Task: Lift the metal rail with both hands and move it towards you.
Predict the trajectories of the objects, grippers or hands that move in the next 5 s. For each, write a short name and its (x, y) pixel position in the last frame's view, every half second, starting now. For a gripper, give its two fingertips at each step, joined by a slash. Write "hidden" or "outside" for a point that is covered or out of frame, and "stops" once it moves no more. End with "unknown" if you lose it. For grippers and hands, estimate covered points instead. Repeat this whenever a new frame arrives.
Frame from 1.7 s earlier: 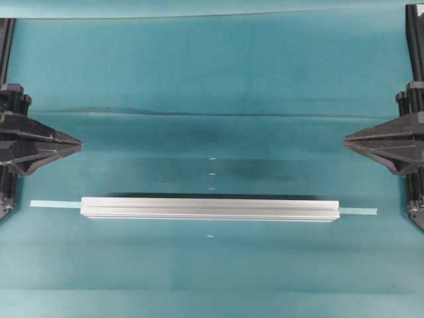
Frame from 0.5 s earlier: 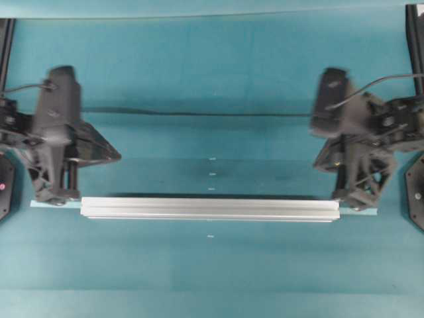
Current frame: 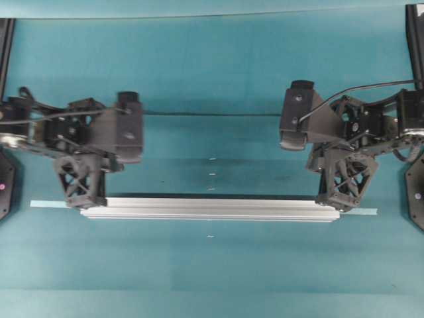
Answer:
robot's left gripper: (135, 170)/(135, 170) (142, 171)/(142, 171) (144, 159)/(142, 188) (149, 161)/(145, 207) (147, 172)/(145, 217) (149, 180)/(147, 224) (151, 185)/(149, 227) (152, 188)/(151, 230) (153, 190)/(152, 227) (155, 203)/(154, 217) (155, 203)/(154, 217)
robot's right gripper: (304, 173)/(304, 172) (304, 175)/(304, 175) (299, 201)/(299, 163) (292, 214)/(290, 170) (289, 224)/(286, 181) (289, 227)/(286, 185) (286, 229)/(283, 188) (285, 231)/(283, 191) (285, 229)/(283, 193) (285, 222)/(284, 206) (285, 221)/(284, 206)

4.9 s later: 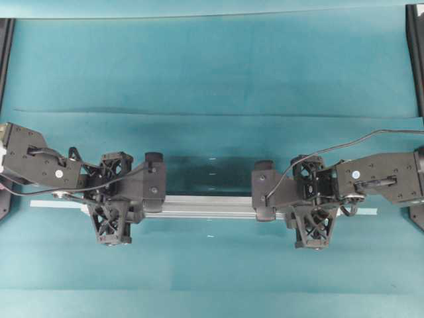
silver metal rail: (211, 207) (211, 201) (212, 195) (212, 184) (213, 173) (214, 167) (214, 166) (213, 166) (212, 173) (212, 184) (212, 188)
robot's left gripper: (155, 203)/(155, 217) (154, 200)/(154, 215) (149, 188)/(148, 204) (145, 174)/(144, 193) (130, 158)/(129, 179) (127, 153)/(126, 175) (127, 153)/(126, 175) (140, 162)/(140, 181) (147, 165)/(147, 182) (154, 177)/(154, 192) (156, 183)/(155, 197)
robot's right gripper: (285, 221)/(284, 206) (289, 220)/(287, 204) (296, 211)/(294, 193) (310, 201)/(310, 180) (315, 194)/(316, 170) (319, 196)/(320, 171) (320, 195)/(320, 170) (315, 192)/(316, 170) (294, 193)/(295, 174) (285, 201)/(286, 184) (281, 205)/(282, 189)

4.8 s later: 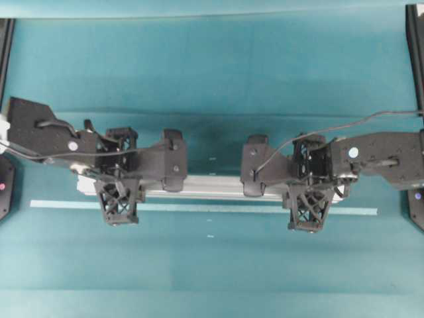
robot's left gripper: (156, 181)/(156, 195) (155, 185)/(154, 199) (157, 186)/(156, 200) (157, 188)/(156, 202) (158, 189)/(158, 203) (160, 190)/(160, 204) (161, 190)/(161, 204) (163, 179)/(163, 215) (162, 171)/(161, 212) (162, 157)/(159, 203) (144, 147)/(140, 195)
robot's right gripper: (283, 204)/(284, 188) (279, 205)/(280, 189) (279, 205)/(279, 190) (280, 206)/(280, 190) (280, 208)/(281, 192) (279, 208)/(280, 192) (278, 211)/(279, 190) (275, 221)/(277, 186) (272, 217)/(276, 178) (266, 198)/(270, 155) (280, 184)/(283, 136)

